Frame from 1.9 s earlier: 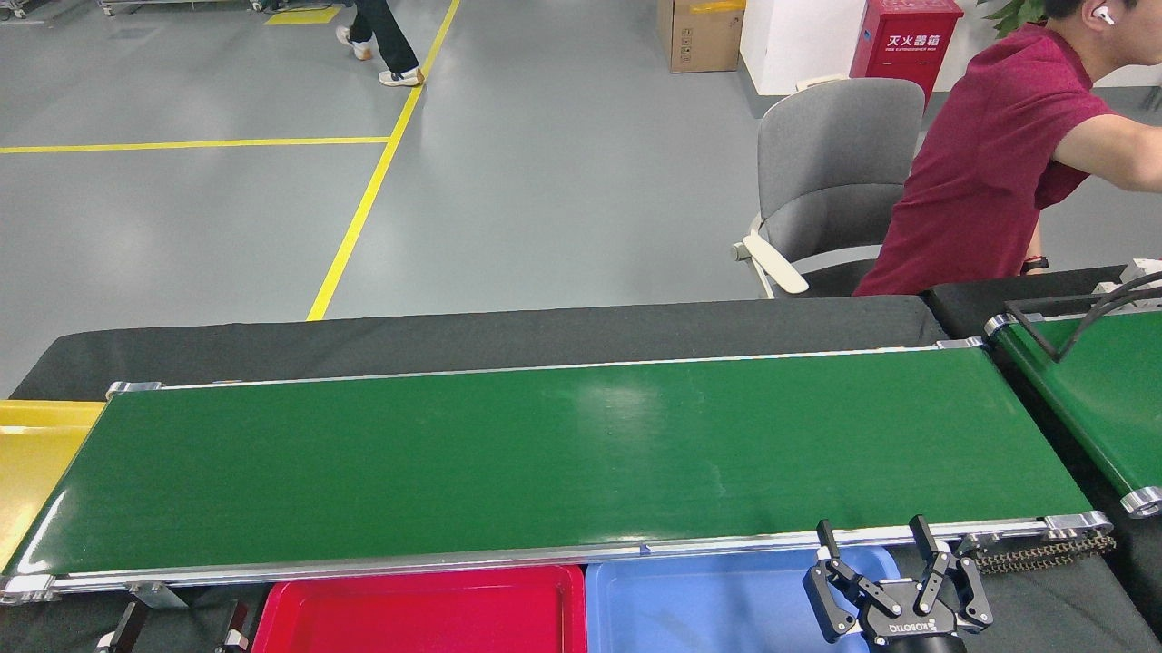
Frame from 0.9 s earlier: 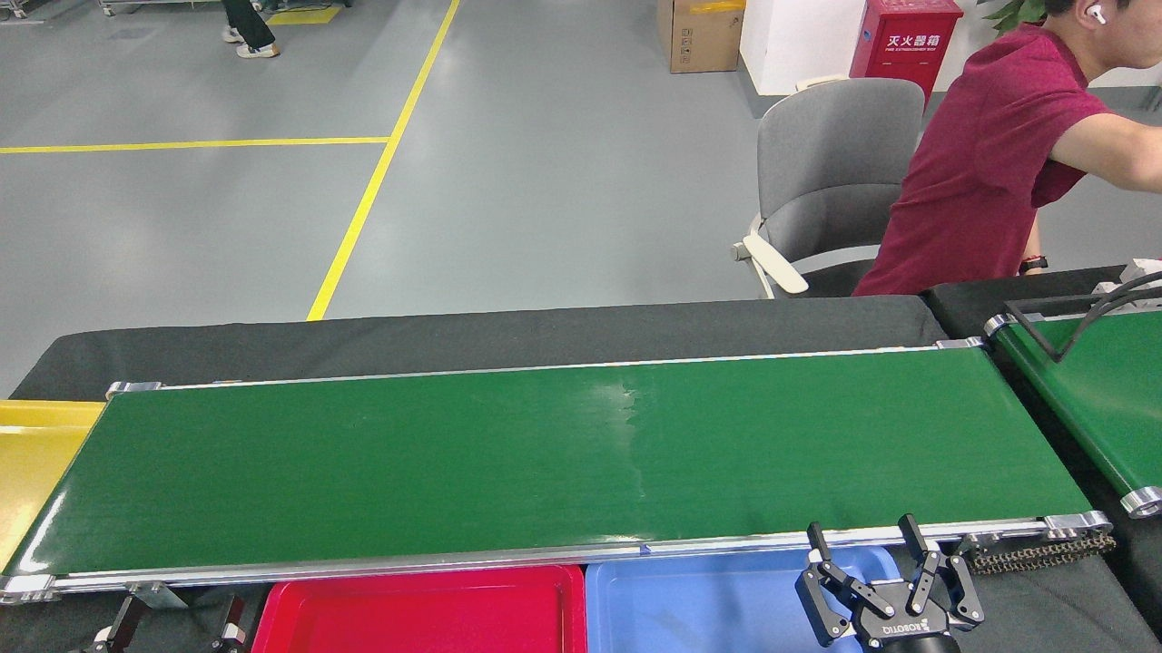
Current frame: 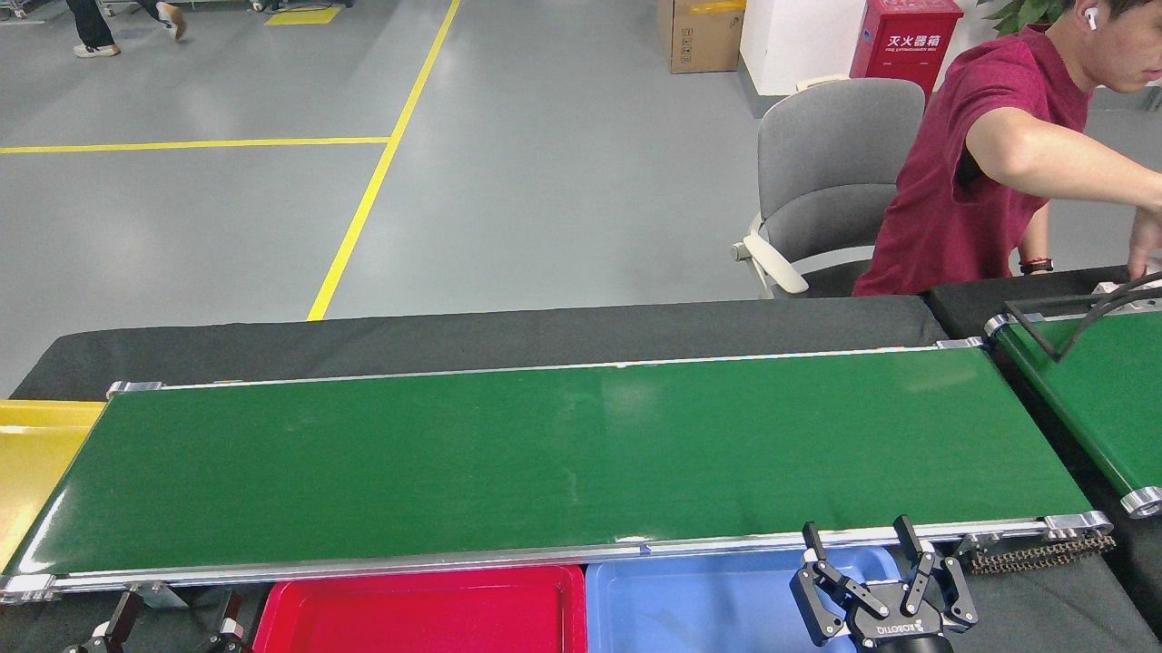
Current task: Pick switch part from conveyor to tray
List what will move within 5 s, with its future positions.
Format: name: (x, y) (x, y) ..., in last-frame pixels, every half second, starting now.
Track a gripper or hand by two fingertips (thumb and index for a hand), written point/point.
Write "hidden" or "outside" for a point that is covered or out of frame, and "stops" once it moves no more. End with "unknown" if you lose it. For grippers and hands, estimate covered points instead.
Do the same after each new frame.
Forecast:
red push-button switch: hidden (1160, 417) (1144, 414) (1081, 419) (1008, 423) (963, 425) (928, 426) (902, 420) (812, 453) (669, 521) (555, 625)
red push-button switch: hidden hidden hidden hidden (1141, 400) (1097, 423) (1043, 465) (1009, 473) (972, 475) (934, 477) (896, 479)
red push-button switch: hidden hidden hidden (1146, 364) (1113, 365) (1067, 375) (1026, 398) (1002, 420) (969, 423) (935, 426) (901, 428)
green push-button switch: hidden hidden hidden hidden hidden hidden hidden (1155, 412) (1139, 417) (1111, 428) (1062, 451)
white circuit breaker: hidden hidden hidden hidden hidden hidden (1145, 376) (1116, 385) (1068, 398) (1007, 414) (970, 419)
robot's left gripper: (139, 594)/(232, 593) (130, 595)/(224, 592) (121, 595)/(216, 591) (122, 594)/(217, 591) (137, 598)/(231, 598) (154, 587)/(245, 590) (159, 587)/(250, 590) stops
robot's right gripper: (893, 522)/(808, 528) (889, 525)/(805, 530) (889, 526)/(805, 531) (887, 526)/(803, 532) (900, 541)/(813, 540) (903, 535)/(817, 530) (948, 469)/(869, 451) (934, 427)/(901, 420) (848, 423)/(846, 423) (660, 522)/(654, 527) (577, 577)/(526, 640)

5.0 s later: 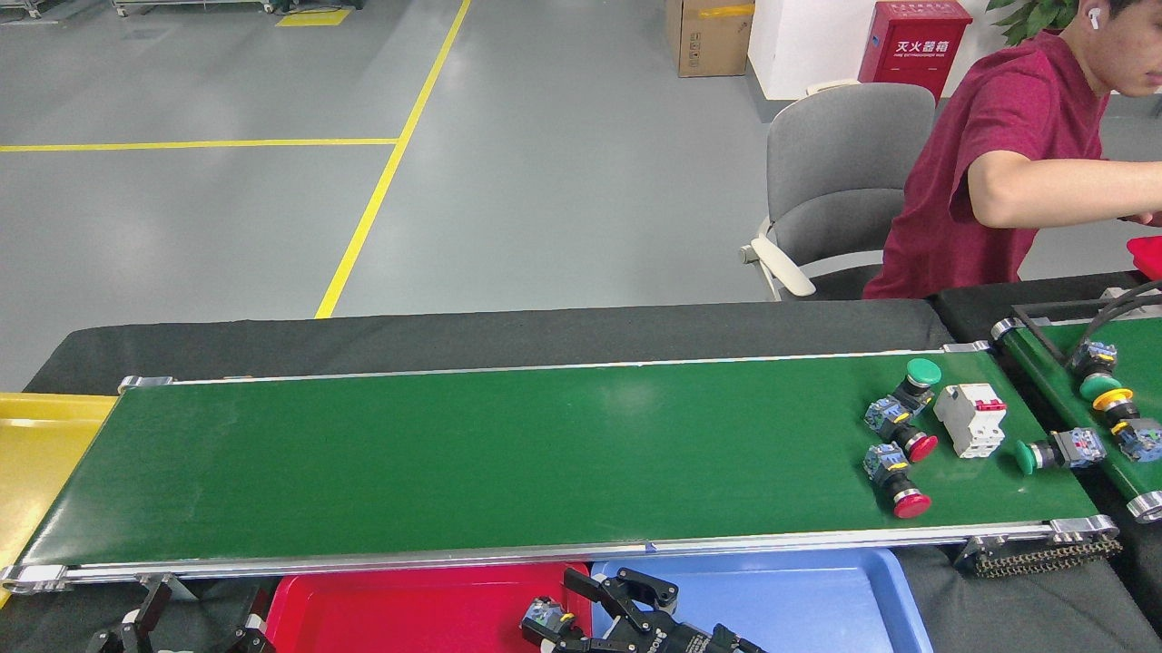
red push-button switch: (895, 479) (857, 482) (818, 481) (779, 484) (740, 481) (707, 466) (581, 575) hidden hidden hidden hidden
red push-button switch: (901, 428) (862, 430) (826, 430) (790, 432) (752, 434) (716, 428) (682, 429) (644, 431) (603, 432) (564, 433) (538, 430)
green push-button switch: (1060, 452) (1022, 459) (985, 459) (948, 462) (909, 466) (872, 468) (837, 469) (797, 470) (754, 470) (712, 470) (674, 471)
white circuit breaker: (970, 419) (933, 421) (896, 421) (860, 423) (823, 427) (787, 428) (753, 429) (715, 431) (673, 432) (632, 432) (595, 433)
white circuit breaker: hidden hidden hidden hidden (1138, 397) (1102, 404) (1047, 422) (999, 431) (956, 429) (914, 427) (877, 427)
green push-button switch: hidden hidden (1150, 413) (1111, 423) (1033, 443) (995, 444) (962, 447) (922, 448) (880, 447) (838, 445) (799, 446)
red push-button switch: hidden hidden hidden hidden hidden hidden hidden (1142, 381) (1108, 381) (1036, 403) (973, 423)
human hand on the left: outside (1128, 271)/(1156, 277) (1106, 225)/(1138, 221) outside outside outside (1135, 287)/(1147, 325) (1016, 260)/(1016, 289) (868, 282)/(860, 300) (751, 304)/(742, 319) (686, 302)/(677, 319)
human hand on the right: outside (1088, 290)/(1122, 294) outside outside outside outside outside (1013, 283)/(1033, 294) (961, 283)/(983, 292) (885, 282)/(901, 290) (823, 279)/(837, 291)
robot's left gripper: (166, 585)/(256, 589) (166, 588)/(256, 592) (166, 591)/(256, 595) (166, 591)/(256, 595) (166, 589)/(256, 593) (167, 589)/(256, 593) (168, 590)/(257, 593) (169, 587)/(259, 591) (374, 454)/(442, 484) (477, 420)/(534, 458) (482, 408)/(537, 440)
robot's right gripper: (577, 577)/(527, 639) (768, 466)/(707, 480) (911, 548)/(836, 546) (898, 533)/(824, 534) (766, 465)/(714, 472) (705, 464)/(700, 465) (588, 570)/(556, 604) (562, 584)/(507, 650) (820, 456)/(752, 467) (900, 539)/(826, 538) (739, 489)/(674, 501)

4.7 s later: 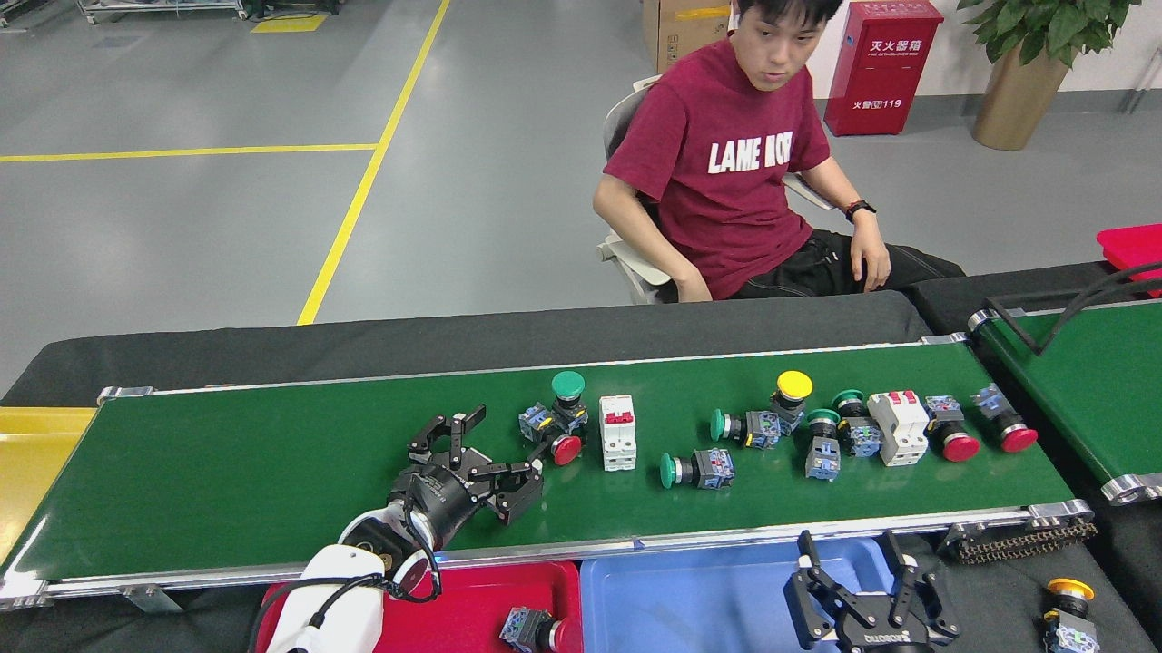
red push-button switch: (550, 434) (532, 428) (521, 428) (433, 440) (315, 536) hidden hidden hidden hidden hidden hidden
green push-button switch: (697, 470) (660, 471) (632, 447) (625, 447) (590, 536) hidden hidden hidden hidden hidden hidden
white circuit breaker: (617, 432) (583, 434) (576, 435) (546, 441) (512, 444) (478, 447) (439, 450) (401, 452) (365, 450) (335, 450) (303, 461)
white circuit breaker: (899, 426) (863, 428) (831, 432) (795, 434) (760, 438) (727, 441) (688, 444) (650, 444) (613, 444) (586, 443) (636, 443)
green push-button switch: (822, 444) (785, 446) (754, 450) (717, 451) (681, 455) (647, 459) (608, 462) (570, 464) (532, 464) (497, 465) (460, 467)
red push-button switch: (1004, 417) (954, 426) (925, 430) (889, 432) (857, 436) (826, 440) (788, 442) (751, 443) (715, 444) (681, 445) (679, 447)
human hand on the left: (708, 303)/(699, 319) (673, 301)/(664, 319) stops
human hand on the right: (857, 281)/(870, 290) (804, 278)/(819, 292) (801, 278)/(815, 294) (799, 278)/(814, 293) (800, 276)/(812, 292) (805, 277)/(816, 293) (802, 276)/(813, 293) stops
robot's left gripper: (486, 410)/(543, 446) (498, 410)/(535, 431) (515, 413)/(530, 421) (450, 427)/(460, 432) (272, 524)/(284, 534) (231, 615)/outside (104, 597)/(192, 609) (237, 511)/(308, 542) (279, 456)/(343, 484) (305, 444)/(346, 459) (328, 451)/(328, 451)
robot's right gripper: (864, 528)/(792, 530) (705, 491)/(642, 505) (672, 440)/(621, 452) (620, 433)/(615, 434) (605, 543)/(593, 554) (568, 589)/outside (750, 448)/(687, 470) (834, 508)/(765, 515) (652, 467)/(589, 487) (590, 422)/(581, 425) (630, 417)/(625, 419)

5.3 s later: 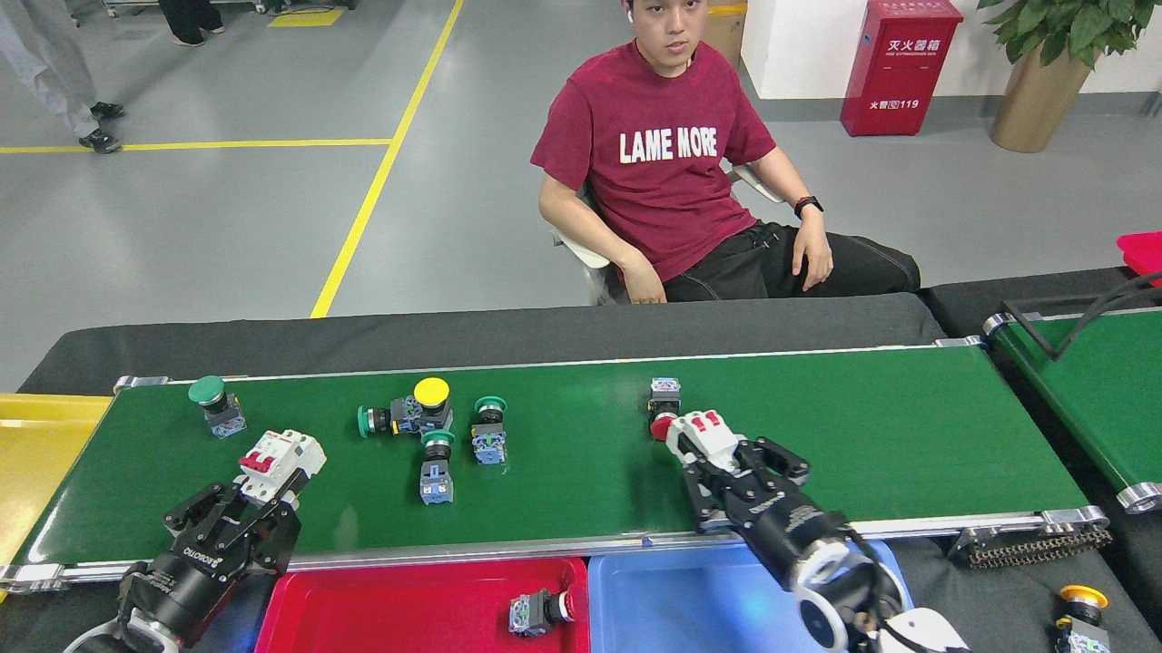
white circuit breaker: (280, 470) (325, 533) (614, 627) (687, 640) stops
white circuit breaker: (708, 446) (815, 567) (815, 611) stops
green push-button switch: (436, 468) (398, 472) (359, 475) (321, 476) (282, 479) (241, 481) (199, 485) (200, 485) (333, 583) (404, 631) (409, 629)
red push-button switch: (697, 448) (671, 448) (633, 452) (595, 454) (558, 455) (520, 458) (479, 460) (440, 463) (401, 466) (361, 468) (323, 471)
human hand on the right: (793, 274)/(806, 290) (792, 272)/(802, 288) (790, 272)/(801, 289) (788, 274)/(799, 290) (790, 274)/(799, 290) (788, 273)/(798, 289) (785, 272)/(796, 288) (786, 272)/(795, 287) (699, 134)/(701, 136) (660, 61)/(657, 58) (659, 58)/(655, 55)
robot's left gripper: (289, 467)/(290, 468) (346, 540)/(348, 542) (624, 623)/(628, 629) (644, 593)/outside (194, 537)/(283, 548) (169, 510)/(249, 516) (166, 490)/(241, 491) (202, 482)/(205, 481) (305, 601)/(366, 650) (199, 588)/(280, 603) (199, 535)/(282, 546)
robot's right gripper: (701, 433)/(696, 435) (829, 552)/(807, 570) (856, 530)/(811, 567) (908, 449)/(845, 456) (957, 501)/(885, 504) (954, 499)/(881, 501) (948, 508)/(875, 509) (943, 508)/(871, 511) (941, 523)/(868, 526) stops

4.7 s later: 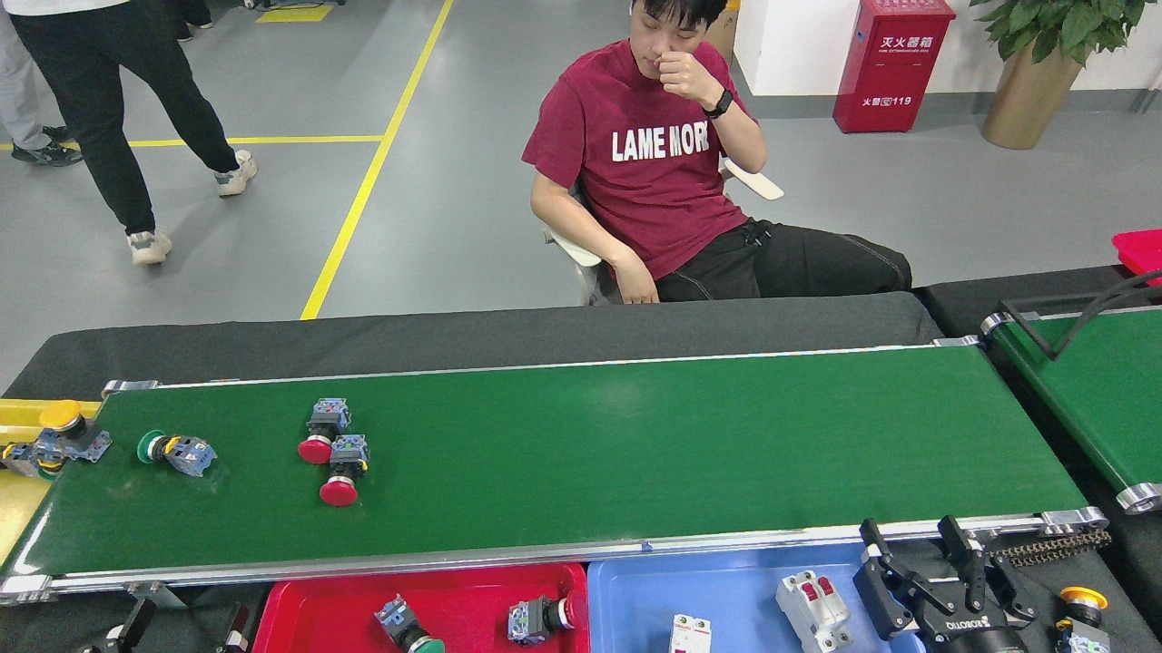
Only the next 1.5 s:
red push-button switch: (343, 470) (305, 471) (266, 474) (277, 515)
human hand on the right: (663, 60)/(659, 56) (656, 57)/(652, 53) (656, 92)/(649, 92) (748, 203)/(754, 204)
robot's left gripper: (153, 600)/(240, 606) (213, 494)/(295, 506) (238, 468)/(296, 470) (264, 484)/(268, 484)

